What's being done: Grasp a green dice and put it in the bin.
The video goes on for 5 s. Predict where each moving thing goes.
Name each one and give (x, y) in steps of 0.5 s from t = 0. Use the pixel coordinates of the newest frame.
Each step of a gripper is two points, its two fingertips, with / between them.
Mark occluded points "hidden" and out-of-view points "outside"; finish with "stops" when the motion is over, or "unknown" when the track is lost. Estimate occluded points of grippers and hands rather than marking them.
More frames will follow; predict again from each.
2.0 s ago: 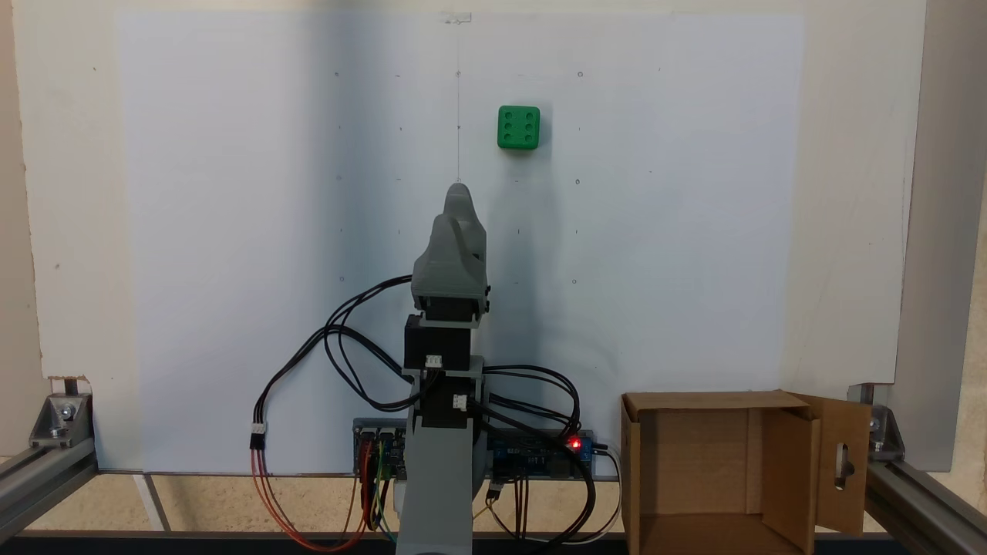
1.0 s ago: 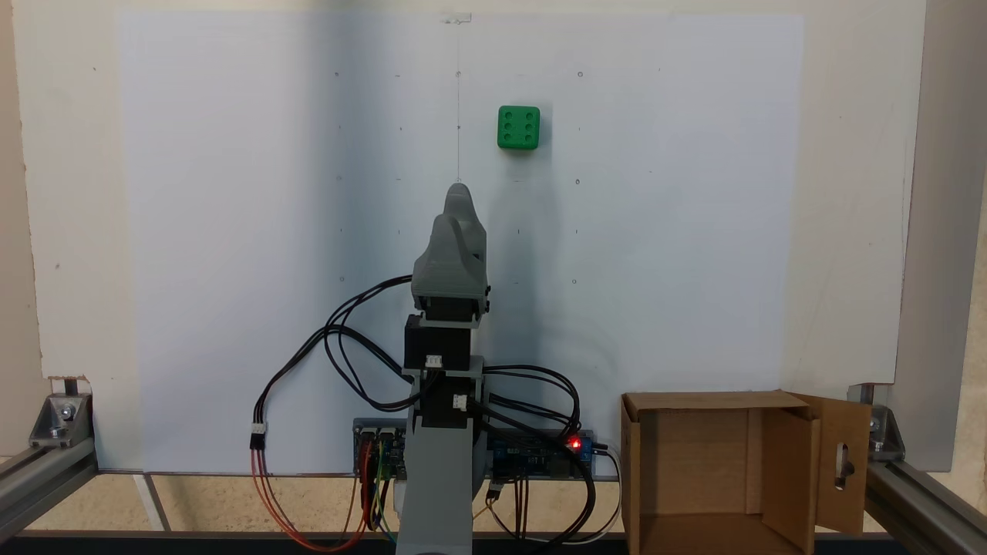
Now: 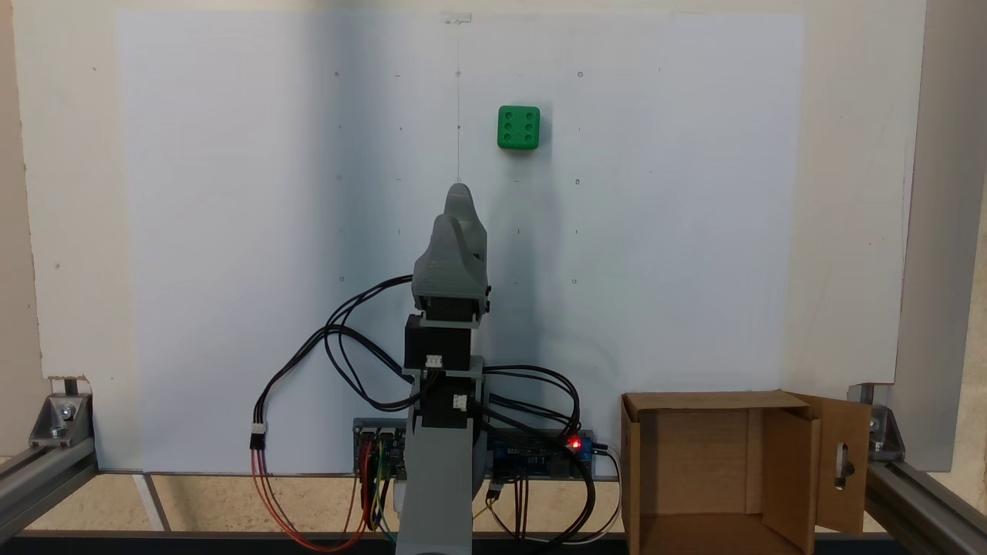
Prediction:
gripper: (431, 285)/(445, 236) (431, 285)/(445, 236) (438, 224)/(453, 186) (431, 126)/(447, 129) (449, 38)/(458, 109) outside/(508, 66) outside/(515, 65) outside/(531, 72) outside/(532, 73) (539, 9)/(528, 81) (533, 6)/(527, 77)

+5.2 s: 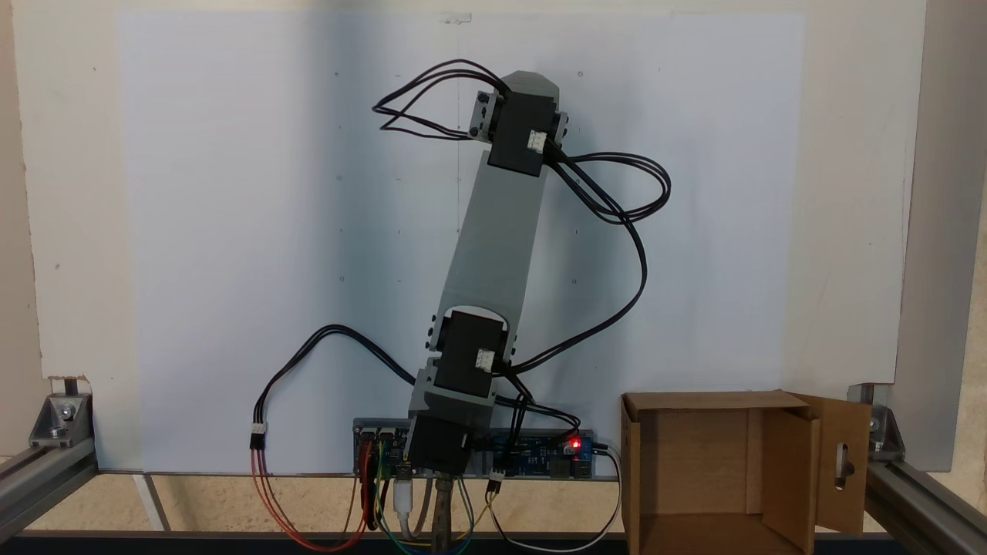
green dice: hidden hidden hidden hidden hidden hidden (692, 357) (725, 465) (719, 470) hidden (714, 499)
gripper: (532, 8)/(526, 78) (530, 14)/(525, 82) (531, 9)/(526, 78) (529, 27)/(525, 77) (529, 35)/(526, 69) (533, 72)/(530, 109) (823, 336)/(784, 350) (842, 482)/(805, 485) (827, 480)/(765, 485) (932, 362)/(838, 376) (534, 50)/(526, 114)

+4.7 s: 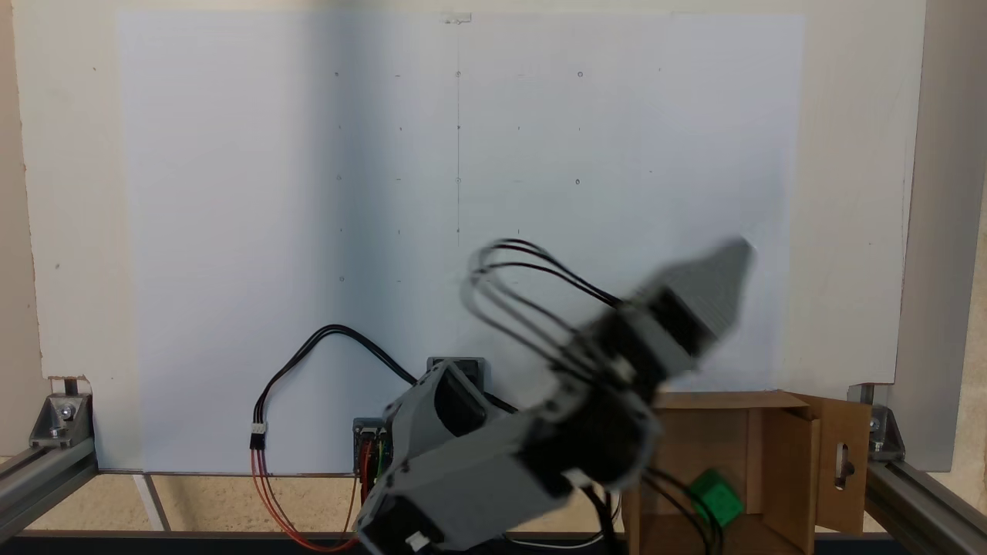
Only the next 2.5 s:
gripper: (836, 200)/(760, 237) (426, 57)/(442, 109) (420, 120)/(437, 130) (428, 160)/(443, 148) (432, 239)/(445, 207) (426, 339)/(439, 270)

